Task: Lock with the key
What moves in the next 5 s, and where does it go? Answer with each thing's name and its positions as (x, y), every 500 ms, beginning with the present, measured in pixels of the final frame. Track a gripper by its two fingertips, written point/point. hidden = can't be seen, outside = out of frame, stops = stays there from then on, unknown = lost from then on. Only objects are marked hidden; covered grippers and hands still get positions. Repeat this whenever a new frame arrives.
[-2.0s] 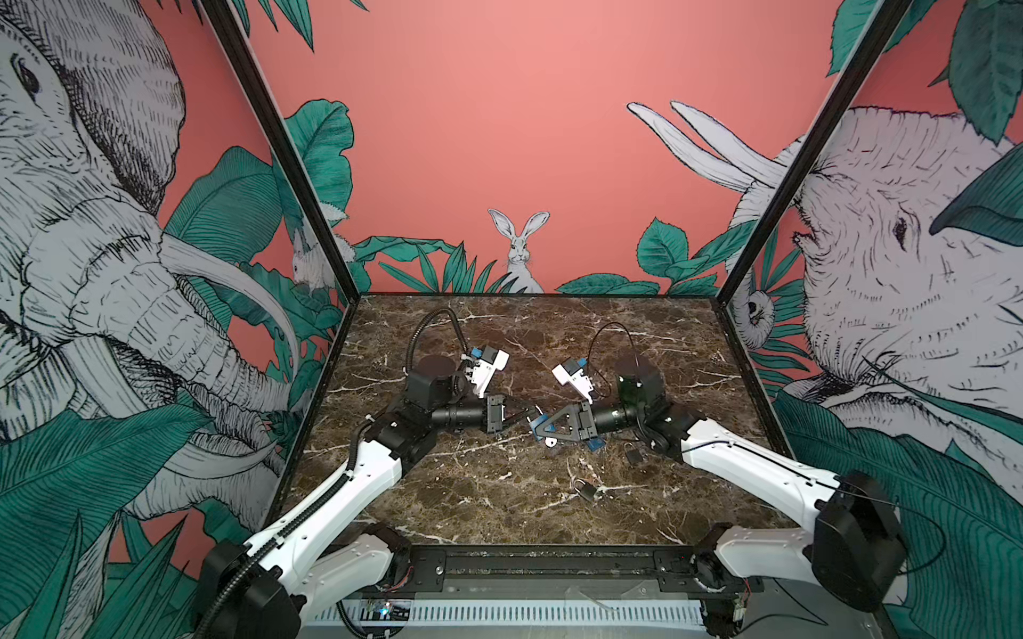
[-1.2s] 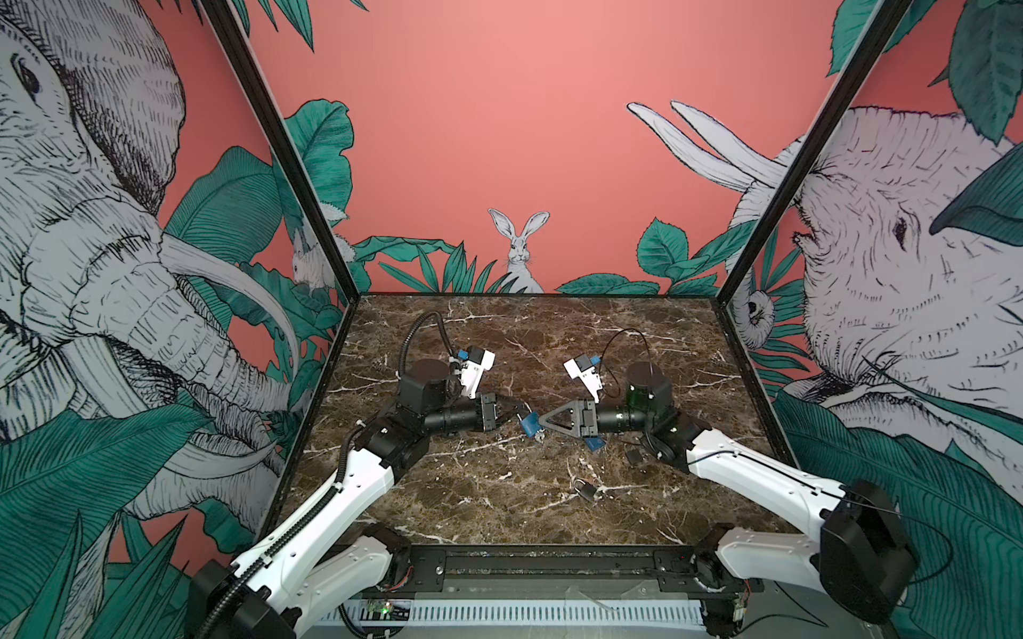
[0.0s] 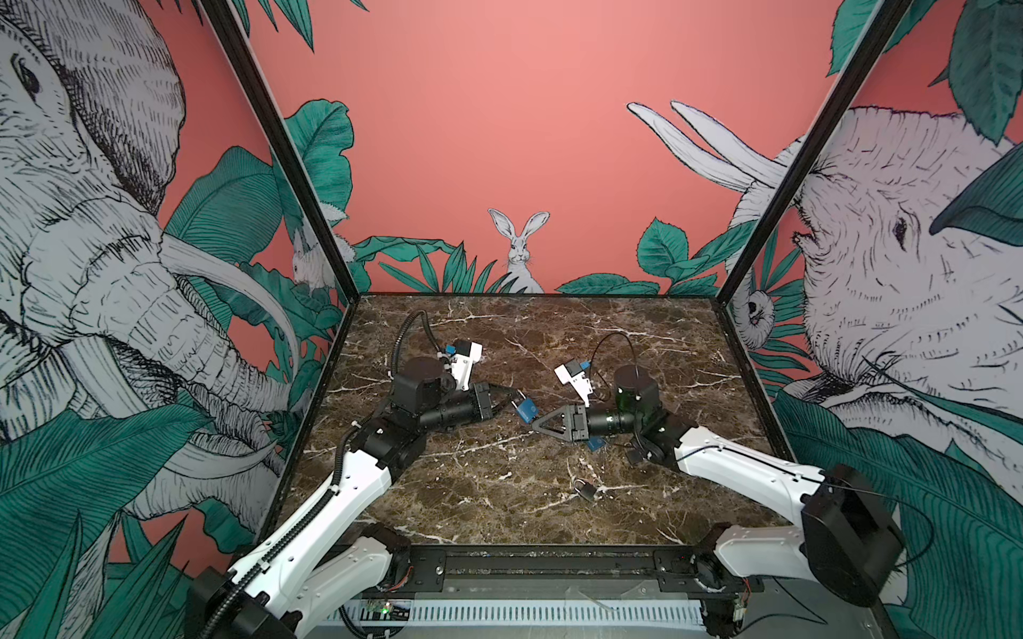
blue padlock: (524, 407) (524, 406) (523, 405) (523, 402) (521, 401) (519, 401) (517, 401) (528, 411) (538, 422) stops
small silver key: (532, 422) (532, 420) (532, 419) (533, 416) (542, 409) (556, 402) (570, 394) stops
robot's left gripper: (516, 394)/(517, 393) (516, 392)/(517, 392) (513, 392)/(514, 391) (508, 386)/(509, 386) (508, 386)/(509, 386) (498, 368)/(498, 368) (502, 384)/(503, 383) (536, 400)/(537, 399) (534, 411)/(536, 410) (530, 413)/(533, 412) (519, 408)/(526, 406)
robot's right gripper: (533, 428)/(535, 428) (531, 424)/(534, 424) (532, 423)/(532, 423) (534, 421)/(534, 421) (537, 420)/(537, 420) (545, 432)/(545, 432) (568, 408)/(568, 408) (579, 397)/(579, 397) stops

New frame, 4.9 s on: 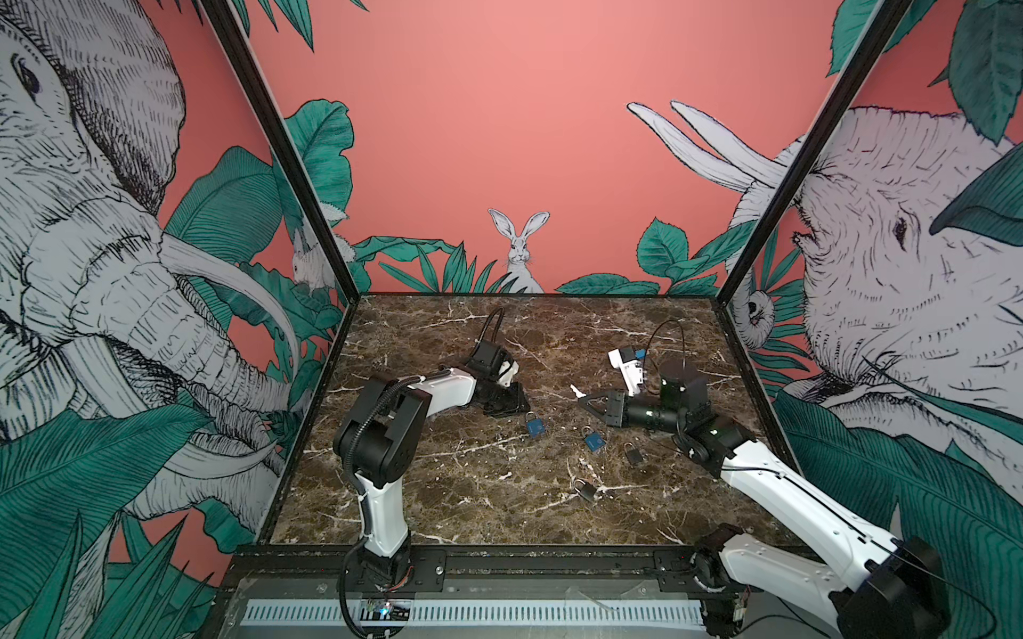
small silver key: (579, 393) (566, 410) hidden hidden hidden hidden (551, 430) stops
robot's left gripper: (522, 411)/(529, 410) (497, 383)/(505, 381) (473, 391)/(483, 389) (466, 397)/(477, 395) (465, 399)/(476, 396) (464, 398)/(475, 396) (443, 392)/(463, 388) (394, 371)/(436, 368) (371, 381)/(411, 378) (388, 383)/(426, 383) (393, 379)/(431, 380)
robot's right gripper: (579, 402)/(579, 402) (570, 411)/(570, 411) (547, 418)/(547, 418) (542, 419)/(542, 419) (540, 419)/(543, 420) (542, 419)/(547, 420) (576, 389)/(593, 388) (644, 371)/(688, 371) (678, 393)/(721, 401) (670, 387)/(710, 394) (663, 378)/(701, 383)

